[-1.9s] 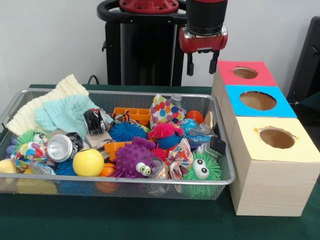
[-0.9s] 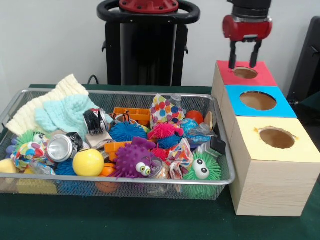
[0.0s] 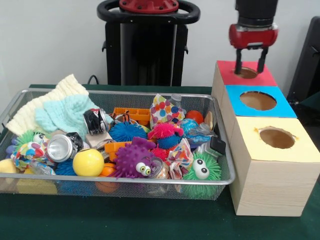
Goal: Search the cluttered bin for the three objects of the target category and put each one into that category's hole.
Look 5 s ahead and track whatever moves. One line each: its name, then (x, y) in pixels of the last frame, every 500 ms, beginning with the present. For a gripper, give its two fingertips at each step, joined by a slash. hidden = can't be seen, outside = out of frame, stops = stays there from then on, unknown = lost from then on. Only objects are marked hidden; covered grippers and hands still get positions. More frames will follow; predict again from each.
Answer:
gripper: (252, 65)/(238, 67) (264, 68)/(249, 70) (216, 79)/(200, 79) (154, 81)/(138, 80) (172, 90)/(158, 91) (186, 99)/(174, 100) (184, 99)/(172, 100) (184, 99)/(172, 100) (184, 84)/(171, 84) (184, 59)/(170, 59) (187, 50)/(171, 49)

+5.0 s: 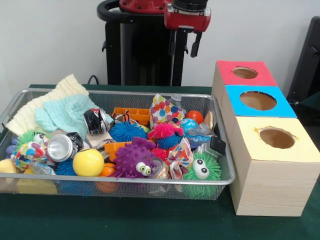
clear plastic bottle with blue label: (174, 111) (174, 111) (174, 111) (175, 112) (172, 115) (172, 115) (171, 115) (171, 115) (171, 115) (173, 101) (173, 79)
gripper: (188, 55)/(172, 54) (191, 65)/(174, 64) (195, 86)/(180, 86) (194, 108)/(179, 108) (189, 112)/(174, 112) (187, 113)/(171, 113) (186, 112)/(171, 112) (176, 111)/(174, 111) (174, 112)/(174, 112) (176, 103)/(176, 103) (178, 76)/(178, 76)

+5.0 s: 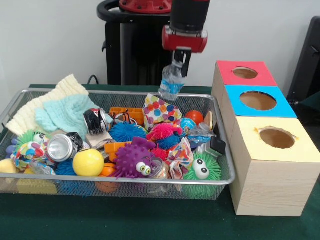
clear plastic bottle with blue label: (172, 82) (179, 54) (199, 53) (215, 53) (225, 67) (239, 67) (240, 66) (235, 62) (234, 54) (237, 53) (242, 49)
gripper: (178, 76)/(178, 76) (185, 47)/(185, 47) (205, 42)/(205, 42) (223, 47)/(223, 47) (234, 61)/(234, 61) (247, 60)/(247, 60) (246, 59)/(246, 59) (239, 56)/(239, 56) (239, 47)/(239, 47) (242, 46)/(242, 46) (249, 41)/(249, 41)

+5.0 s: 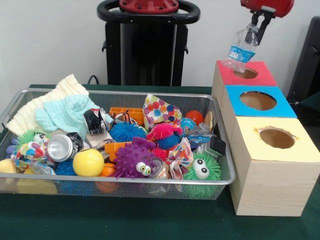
clear plastic bottle with blue label: (242, 49) (251, 57) (256, 74) (257, 91) (259, 92) (261, 92) (262, 97) hidden hidden hidden hidden
gripper: (249, 41)/(249, 41) (258, 42)/(258, 42) (265, 70)/(265, 70) (268, 86)/(268, 86) (271, 89)/(271, 89) (273, 89)/(273, 89) (274, 91)/(274, 91) (257, 129)/(247, 128) (256, 130)/(241, 128) (264, 111)/(249, 109) (292, 70)/(274, 67)

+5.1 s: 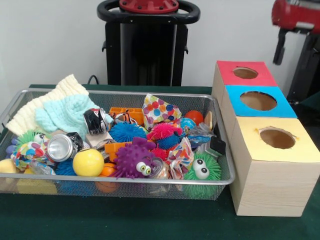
gripper: (296, 65)/(278, 62) (319, 30)/(299, 29) (318, 40)/(293, 38) outside/(307, 63) outside/(312, 64) (296, 80)/(275, 80) (261, 92)/(242, 91) (247, 93)/(228, 92) (248, 89)/(229, 88) (259, 73)/(239, 73) (272, 64)/(252, 64)

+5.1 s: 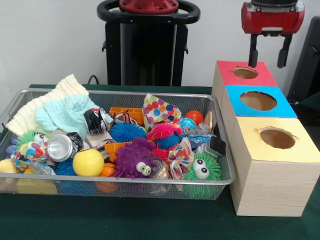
gripper: (273, 65)/(252, 65) (267, 77)/(246, 77) (236, 80)/(215, 79) (225, 75)/(206, 73) (231, 76)/(212, 74) (221, 91)/(203, 89) (211, 101)/(194, 99) (212, 102)/(195, 100) (211, 99)/(195, 97) (194, 101)/(178, 98) (192, 93)/(176, 90)

